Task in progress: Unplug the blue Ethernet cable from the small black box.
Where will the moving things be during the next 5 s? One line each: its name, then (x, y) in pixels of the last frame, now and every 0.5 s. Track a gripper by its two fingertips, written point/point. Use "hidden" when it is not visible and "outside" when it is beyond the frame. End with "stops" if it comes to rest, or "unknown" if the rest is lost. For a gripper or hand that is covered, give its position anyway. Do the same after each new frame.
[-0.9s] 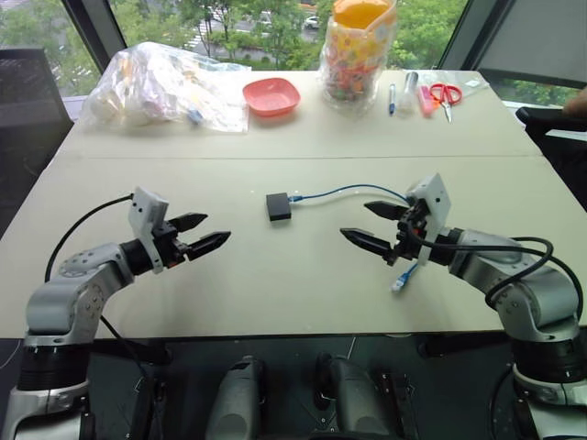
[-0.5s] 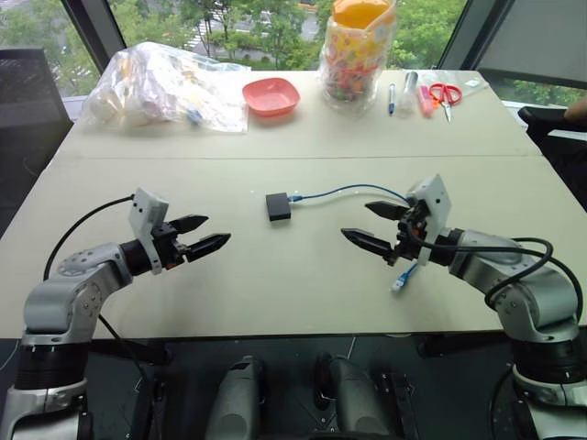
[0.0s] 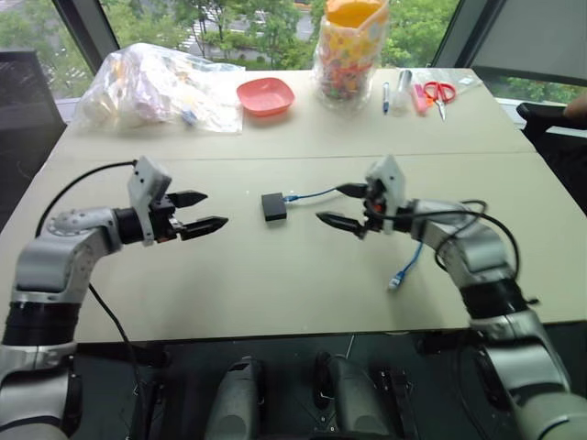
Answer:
small black box: (274, 206) (269, 207) (255, 203) (273, 137) (268, 130) (268, 129) (278, 139) (288, 147) (290, 150) (228, 120) (273, 155)
blue Ethernet cable: (374, 218) (369, 217) (360, 218) (373, 184) (367, 179) (364, 175) (374, 178) (382, 181) (383, 182) (417, 183) (418, 191)
left gripper: (228, 219)/(208, 196) (235, 241)/(214, 217) (227, 236)/(205, 215) (245, 129)/(229, 123) (271, 134)/(262, 130) (270, 131)/(262, 131) (279, 139)/(272, 141) (287, 147)/(280, 148) (290, 151)/(282, 152) (227, 122)/(221, 124) (278, 159)/(272, 151)
right gripper: (316, 214)/(336, 188) (287, 216)/(304, 189) (278, 203)/(280, 199) (299, 131)/(300, 126) (295, 124)/(297, 117) (298, 145)/(320, 132) (301, 135)/(315, 133) (304, 124)/(306, 130) (306, 130)/(309, 136) (362, 119)/(363, 126) (368, 164)/(370, 159)

